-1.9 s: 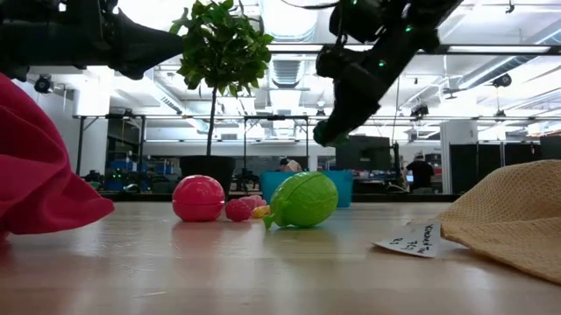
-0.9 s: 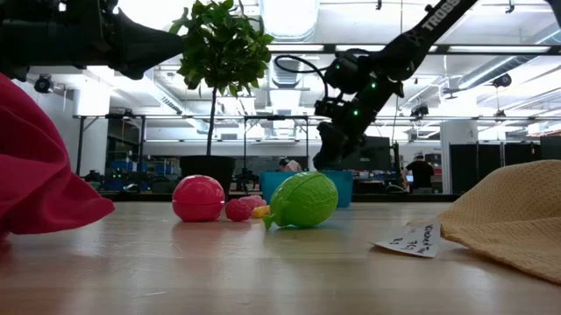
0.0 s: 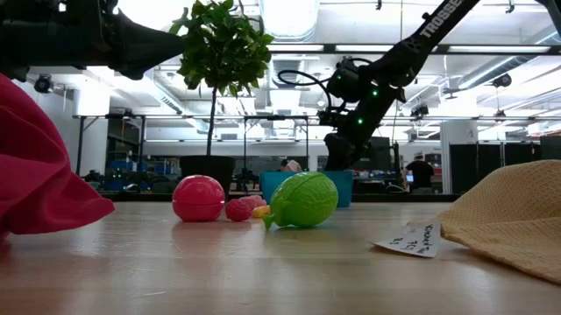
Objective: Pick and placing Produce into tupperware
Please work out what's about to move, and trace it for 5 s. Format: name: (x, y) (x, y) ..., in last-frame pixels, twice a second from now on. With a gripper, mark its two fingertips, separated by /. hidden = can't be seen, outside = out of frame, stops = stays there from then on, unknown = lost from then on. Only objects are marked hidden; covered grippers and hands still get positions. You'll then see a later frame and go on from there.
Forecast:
light green toy fruit: (302, 200) (302, 200) (302, 200) (302, 200) (302, 200) (302, 200) (302, 200) (302, 200) (301, 200) (301, 189) (312, 153)
robot's right gripper: (326, 176)/(334, 173) (328, 122)/(335, 126) (356, 29)/(351, 46) (348, 4)/(336, 24) (348, 37)/(326, 45) (340, 76)/(302, 82) (322, 146)/(280, 136) (319, 210)/(279, 187) (318, 217)/(286, 199) (313, 213)/(293, 199) (311, 152)/(303, 144)

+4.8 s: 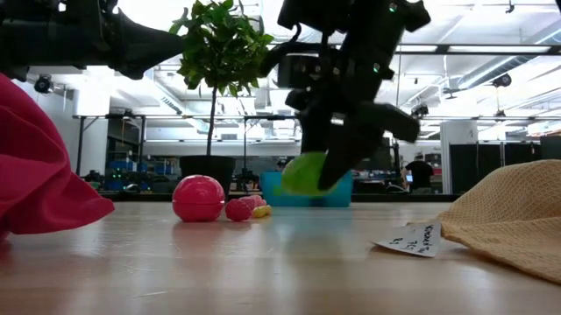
light green toy fruit: (309, 175) (316, 120) (325, 147) (328, 164) hidden hidden hidden hidden hidden hidden hidden
robot's left gripper: (185, 49)/(183, 42) (185, 49)/(183, 42) (185, 49)/(183, 42) (185, 49)/(183, 43) (185, 50)/(183, 43) (185, 50)/(183, 43) (185, 50)/(183, 43) (185, 50)/(183, 43) (185, 50)/(183, 43) (186, 53)/(184, 48) (205, 21)/outside
robot's right gripper: (319, 186)/(303, 174) (317, 126)/(317, 122) (327, 153)/(331, 150) (325, 171)/(328, 168) (324, 172)/(329, 169) (332, 143)/(336, 142) (356, 12)/(353, 27) (383, 7)/(371, 27) (363, 52)/(353, 69) (335, 63)/(328, 79) (342, 45)/(335, 60)

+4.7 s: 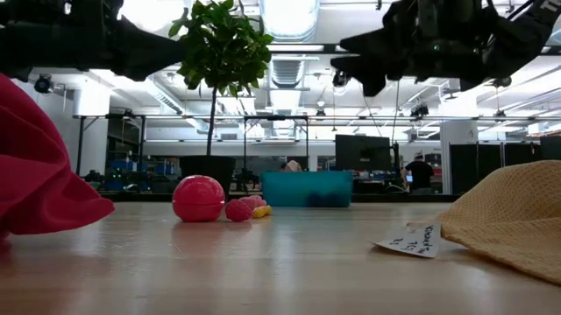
round red toy fruit: (198, 199) (198, 199) (198, 199) (198, 199) (198, 199) (200, 198) (202, 196) (205, 195) (210, 193) (211, 198) (216, 191)
robot's left gripper: (189, 55)/(186, 48) outside (227, 96)/(210, 74) (214, 148)/(192, 137) (216, 180)/(195, 177) (210, 202)/(188, 206) (209, 214)/(188, 222) (208, 210)/(192, 216) (217, 205)/(200, 212) (222, 201)/(208, 210) (223, 200)/(211, 209)
robot's right gripper: (338, 47)/(330, 62) (339, 50)/(334, 62) (340, 56)/(334, 68) (340, 64)/(335, 75) (341, 72)/(336, 82) (341, 75)/(336, 84) stops

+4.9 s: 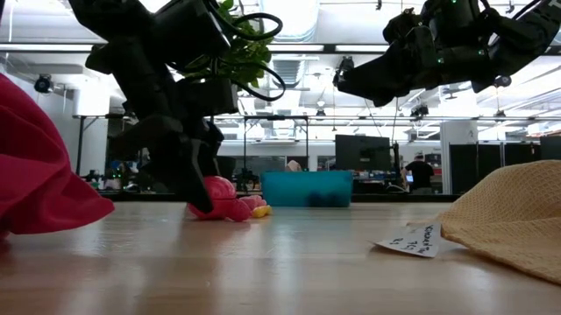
round red toy fruit: (211, 198) (236, 166) (260, 135) (276, 137) (285, 153) (282, 154) hidden hidden hidden hidden hidden
robot's left gripper: (222, 200)/(211, 209) (227, 176)/(217, 181) (269, 124)/(273, 132) (280, 132)/(289, 136) (285, 154)/(294, 160) (281, 153)/(291, 161) (280, 152)/(292, 162) (290, 137)/(301, 146) (289, 130)/(292, 136) (266, 158)/(256, 166) (260, 166)/(247, 173)
robot's right gripper: (342, 78)/(337, 88) (342, 78)/(337, 88) (342, 78)/(337, 88) (342, 82)/(337, 91) (343, 85)/(338, 94) (344, 89)/(340, 98) stops

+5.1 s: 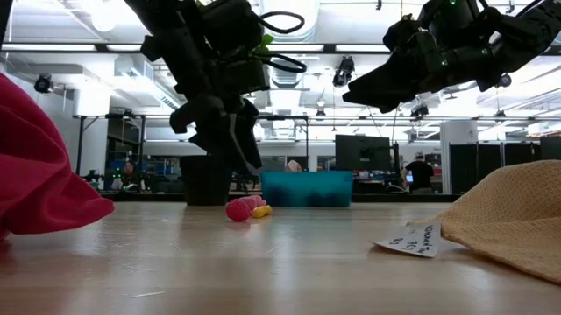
toy raspberry: (238, 210) (238, 210) (238, 210) (238, 210) (239, 210) (239, 211) (246, 207) (270, 185) (307, 147) (320, 118) hidden
robot's left gripper: (260, 166)/(247, 173) (256, 165)/(234, 169) (257, 185)/(231, 193) (252, 209)/(226, 221) (252, 211)/(226, 223) (245, 215)/(232, 220) (246, 213)/(241, 216) (274, 186)/(271, 190) (306, 148)/(307, 151) (320, 122)/(323, 124) (337, 128)/(340, 131)
robot's right gripper: (347, 89)/(342, 98) (347, 89)/(342, 98) (347, 89)/(343, 98) (348, 91)/(343, 100) (348, 92)/(343, 101) (348, 92)/(343, 101) (348, 92)/(343, 101) (348, 92)/(343, 101) (370, 94)/(370, 101) (402, 86)/(403, 94) (401, 85)/(402, 93)

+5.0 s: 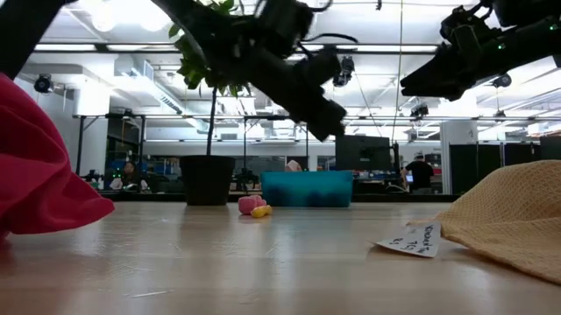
robot's left gripper: (337, 128)/(340, 131) (331, 153)/(333, 157) (329, 151)/(333, 157) (329, 151)/(334, 158) (330, 127)/(340, 140) (341, 71)/(351, 82) (299, 116)/(303, 128) (250, 161)/(256, 168) (237, 180)/(253, 184) (234, 186)/(252, 190) (237, 199)/(256, 202)
robot's right gripper: (401, 85)/(402, 93) (401, 87)/(402, 94) (401, 89)/(403, 96) (402, 89)/(403, 96) (402, 90)/(403, 97) (402, 90)/(403, 97) (403, 94)/(404, 101) stops

